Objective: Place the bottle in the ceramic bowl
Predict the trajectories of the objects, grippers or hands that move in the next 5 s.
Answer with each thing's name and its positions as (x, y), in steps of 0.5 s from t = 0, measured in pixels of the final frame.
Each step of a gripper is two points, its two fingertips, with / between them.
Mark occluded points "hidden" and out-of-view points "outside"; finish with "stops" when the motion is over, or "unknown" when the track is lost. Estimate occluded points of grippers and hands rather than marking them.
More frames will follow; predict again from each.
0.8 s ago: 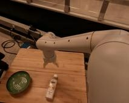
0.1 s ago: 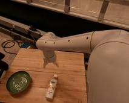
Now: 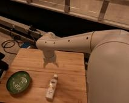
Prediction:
white labeled plastic bottle: (52, 88) (52, 88) (52, 88) (52, 88) (52, 88) (52, 88) (52, 88) (52, 88) (52, 88) (52, 88) (51, 80)
robot's right gripper: (45, 69)/(58, 67) (45, 69)/(58, 67) (45, 69)/(58, 67) (46, 70)/(59, 69) (49, 76)/(61, 75) (49, 76)/(61, 75) (49, 79)/(60, 78) (47, 81)/(59, 80) (48, 83)/(59, 82) (53, 82)/(55, 82) (54, 76)/(55, 76)

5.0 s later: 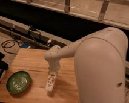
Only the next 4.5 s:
white labeled plastic bottle: (51, 80) (44, 68) (34, 64) (35, 64) (28, 66) (23, 70) (19, 73) (17, 75) (17, 76) (18, 75)
robot's right gripper: (54, 76)/(55, 76) (47, 63)/(48, 63) (36, 59)/(37, 59) (36, 59)/(37, 59) (29, 61)/(30, 60) (23, 63)/(24, 63) (17, 68)/(18, 68) (14, 71)/(15, 71) (9, 73)/(20, 69) (6, 74)/(23, 67)

